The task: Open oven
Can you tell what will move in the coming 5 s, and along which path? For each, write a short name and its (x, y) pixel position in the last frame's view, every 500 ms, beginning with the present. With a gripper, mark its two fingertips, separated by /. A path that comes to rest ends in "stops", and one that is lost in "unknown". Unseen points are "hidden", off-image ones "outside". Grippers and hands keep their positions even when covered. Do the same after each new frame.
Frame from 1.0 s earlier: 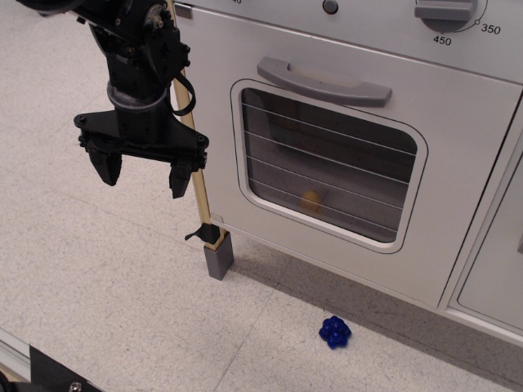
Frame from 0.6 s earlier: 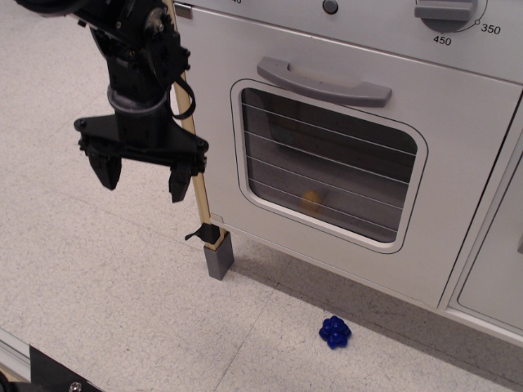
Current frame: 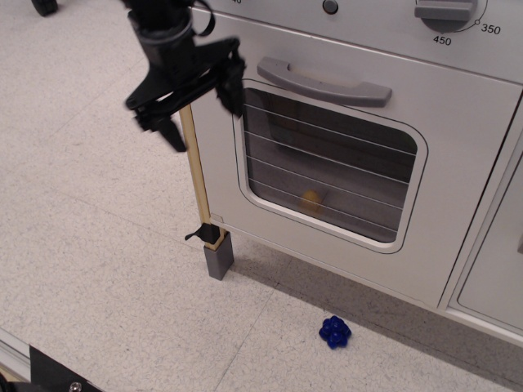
white oven door with window: (340, 155) (340, 155) (340, 155) (338, 158) (331, 175) (317, 190) (328, 178) (327, 179) (324, 183) (278, 209) (173, 231)
black two-finger gripper: (182, 151)/(239, 116) (235, 125)/(263, 76) (295, 122)/(317, 69) (294, 136)/(316, 86) (275, 156)/(302, 100) (252, 157)/(288, 104) (269, 119)/(312, 67) (329, 122)/(376, 67) (342, 165)/(386, 105) (262, 195)/(320, 141) (120, 193)/(189, 161)

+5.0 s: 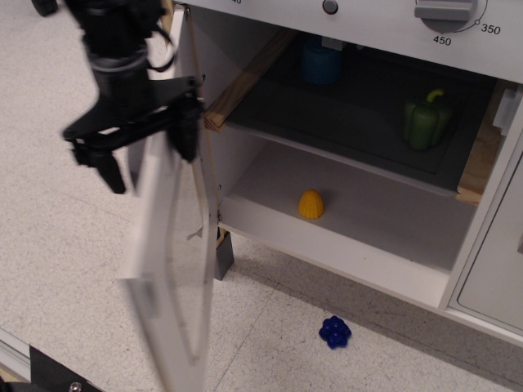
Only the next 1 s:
white oven door with window: (173, 231) (129, 231) (131, 232)
black two-finger gripper: (120, 193)/(189, 161) (78, 174)/(156, 150) (122, 130)/(199, 101)

